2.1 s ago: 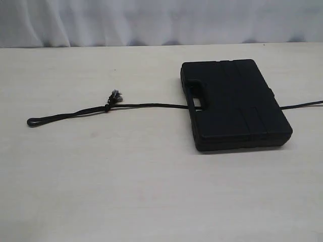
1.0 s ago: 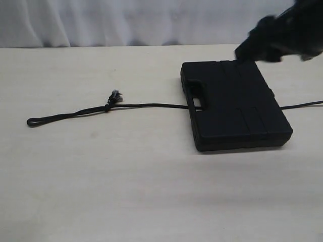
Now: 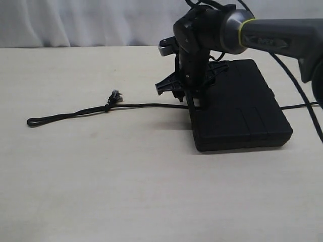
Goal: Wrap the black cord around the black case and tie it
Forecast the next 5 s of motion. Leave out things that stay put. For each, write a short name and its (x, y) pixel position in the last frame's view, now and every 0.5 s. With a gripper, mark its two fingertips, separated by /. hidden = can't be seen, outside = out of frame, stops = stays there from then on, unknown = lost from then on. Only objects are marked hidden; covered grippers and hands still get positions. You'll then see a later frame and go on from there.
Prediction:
black plastic case: (234, 105) (233, 104) (229, 103) (228, 100) (217, 91) (200, 83) (190, 82) (192, 85) stops
black cord: (156, 105) (155, 105) (152, 105) (149, 106) (145, 106) stops
robot's right gripper: (180, 97)/(200, 90) (174, 110)/(194, 104) (183, 108)/(189, 107) (187, 100)/(193, 98) (188, 75)/(197, 73) (182, 50)/(190, 53) (178, 43)/(182, 50) (177, 46)/(181, 52) stops

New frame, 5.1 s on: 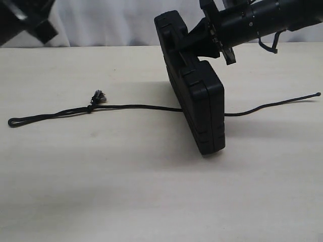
black plastic case: (194, 85) (187, 74) (182, 77) (179, 88) (180, 90) (180, 91) (178, 91) (178, 91) (178, 91) (174, 91) (172, 91)
robot's left gripper: outside (154, 1)/(154, 1) outside (160, 10)/(161, 10) (189, 16)/(189, 16) (183, 24)/(183, 24) (183, 26)/(183, 26) stops
robot's right gripper: (177, 46)/(181, 52) (174, 36)/(177, 43) (173, 42)/(174, 50) (173, 44)/(175, 51) (173, 46)/(175, 53) (173, 47)/(175, 54) (177, 37)/(181, 52) (199, 34)/(210, 42) (177, 41)/(200, 43) (170, 42)/(194, 46) (163, 37)/(186, 44)

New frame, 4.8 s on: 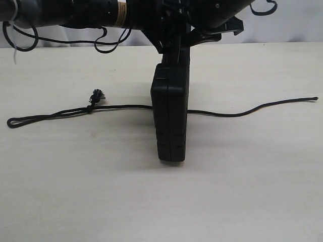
black plastic case: (172, 91) (173, 91) (173, 91) (173, 91) (173, 91) (180, 92) (181, 91) (179, 91) (182, 92) (187, 93) (188, 93)
robot's left gripper: (183, 28)/(183, 28) (184, 28)/(184, 28) (173, 22)/(173, 22) (154, 29)/(154, 29) (151, 79)/(151, 79) (170, 77)/(170, 77) (167, 70)/(167, 70) (174, 53)/(174, 53) (181, 54)/(181, 54) stops
robot's right gripper: (164, 37)/(187, 43) (174, 46)/(188, 49) (174, 49)/(188, 51) (174, 49)/(188, 52) (174, 49)/(188, 52) (179, 53)/(194, 56) (176, 53)/(196, 56) (174, 51)/(194, 55) (175, 53)/(195, 56) (175, 60)/(195, 62) (175, 57)/(195, 59)

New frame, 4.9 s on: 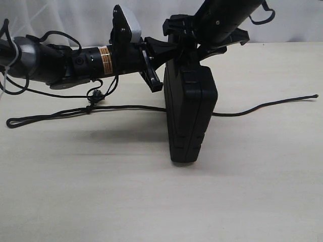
black plastic case: (188, 93) (188, 93) (189, 93) (191, 93) (195, 93) (200, 92) (210, 89) stops
robot's left gripper: (183, 54)/(183, 54) (183, 54)/(183, 54) (183, 55)/(183, 55) (185, 56)/(185, 56) (186, 57)/(186, 57) (185, 64)/(185, 64) (185, 73)/(185, 73) (182, 78)/(182, 78) stops
robot's right gripper: (175, 59)/(195, 61) (176, 57)/(195, 58) (174, 44)/(194, 46) (180, 44)/(196, 45) (185, 45)/(197, 46) (200, 41)/(212, 42) (205, 39)/(217, 40) (197, 48)/(213, 49) (206, 52)/(219, 53) (202, 50)/(218, 52) (208, 48)/(221, 49)

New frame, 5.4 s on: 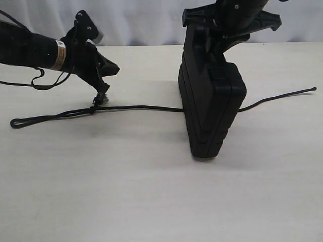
black cord: (145, 107) (145, 107) (145, 107) (145, 107) (145, 107) (148, 104) (156, 104) (161, 105) (163, 106) (171, 109) (180, 102)
robot's left gripper: (120, 71)/(120, 72) (60, 59)/(78, 63) (7, 74)/(15, 78) (79, 93)/(87, 107) (93, 97)/(97, 114) (95, 111)/(99, 113) (123, 122)/(138, 118) (119, 112)/(111, 133) (127, 119)/(108, 137) (124, 133)/(122, 137) (130, 97)/(130, 101)

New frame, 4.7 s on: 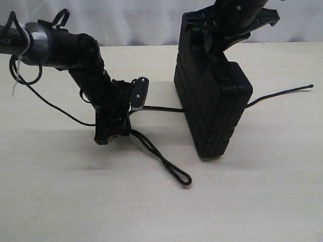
black plastic case: (211, 89) (211, 89) (211, 89) (212, 89) (212, 89) (212, 89) (212, 89) (212, 89) (195, 98) (173, 109) (168, 114)
black cord: (177, 110) (182, 96) (183, 93) (188, 92) (199, 91) (212, 91) (222, 91) (222, 97) (214, 103) (203, 109) (199, 111)
robot's left gripper: (128, 130)/(127, 134) (126, 71)/(128, 74) (123, 59)/(125, 62) (129, 53)/(131, 55) (188, 56)/(190, 59) (194, 54)/(199, 72) (179, 63)/(183, 74) (200, 61)/(201, 62) (179, 43)/(186, 64) (94, 13)/(107, 23) (99, 23)/(110, 32)
robot's right gripper: (208, 50)/(220, 49) (208, 50)/(220, 49) (208, 50)/(220, 49) (208, 50)/(220, 49) (208, 50)/(220, 49) (208, 50)/(220, 49) (208, 51)/(220, 49) (208, 51)/(220, 49) (204, 52)/(216, 51) (132, 95)/(142, 95) (122, 105)/(134, 104)

